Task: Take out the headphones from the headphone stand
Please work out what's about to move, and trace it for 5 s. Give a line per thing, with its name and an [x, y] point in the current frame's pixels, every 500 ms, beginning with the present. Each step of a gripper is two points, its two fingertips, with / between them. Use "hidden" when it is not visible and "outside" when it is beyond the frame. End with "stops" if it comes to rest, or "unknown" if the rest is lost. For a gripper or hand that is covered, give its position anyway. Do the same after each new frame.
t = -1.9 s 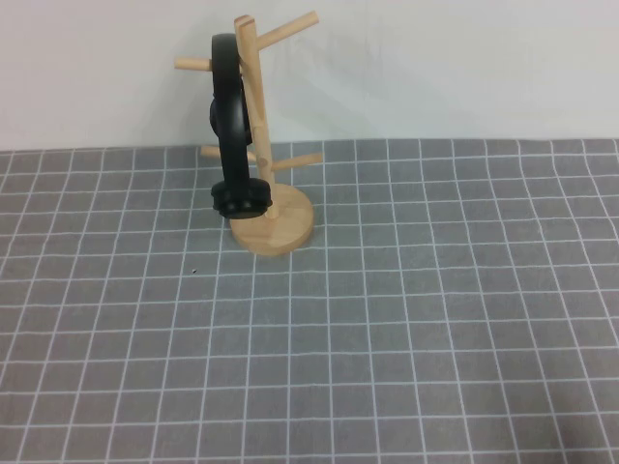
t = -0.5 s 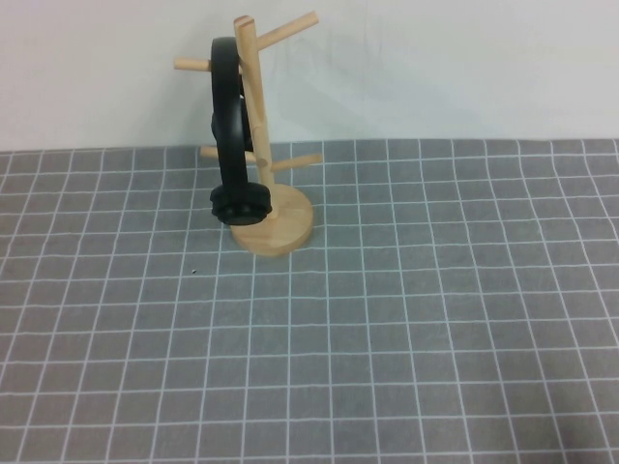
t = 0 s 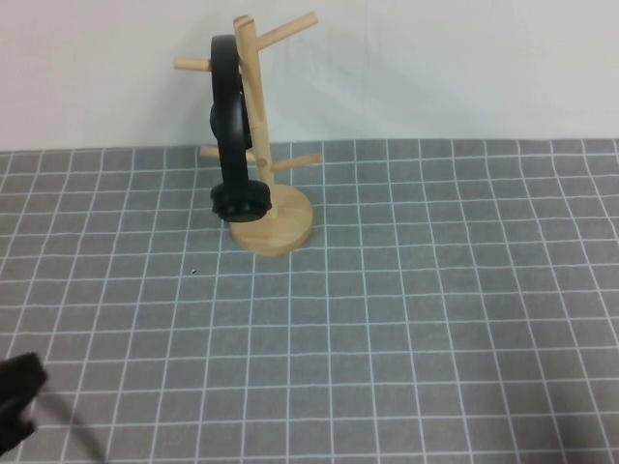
black headphones: [237, 130] [237, 131] [237, 132] [233, 124] [229, 115] [222, 104] [217, 98] [219, 106] [215, 110] [204, 109] [167, 101]
black robot gripper: [45, 373]/[35, 356] [133, 238]/[124, 222] [221, 102]/[213, 89] [228, 100]/[221, 85] [236, 98]/[229, 82] [239, 95]/[233, 79] [232, 89]/[227, 74] [241, 86]/[234, 74] [250, 92]/[242, 81] [247, 98]/[240, 87] [220, 93]/[214, 81]

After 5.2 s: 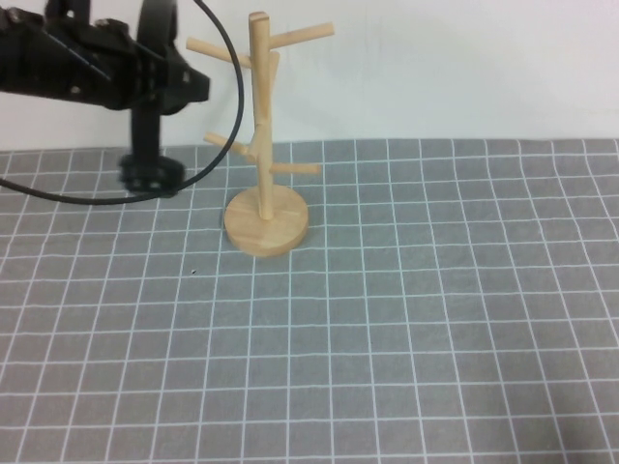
black headphones: [153, 99] [74, 166] [144, 257] [215, 348] [261, 362] stops
black robot gripper: [209, 91]/[203, 78] [155, 154]/[144, 110] [219, 256]/[229, 229] [282, 358]/[313, 348] [317, 329]/[339, 309] [242, 311]/[255, 235] [158, 294]/[147, 280] [6, 327]/[4, 313] outside outside outside

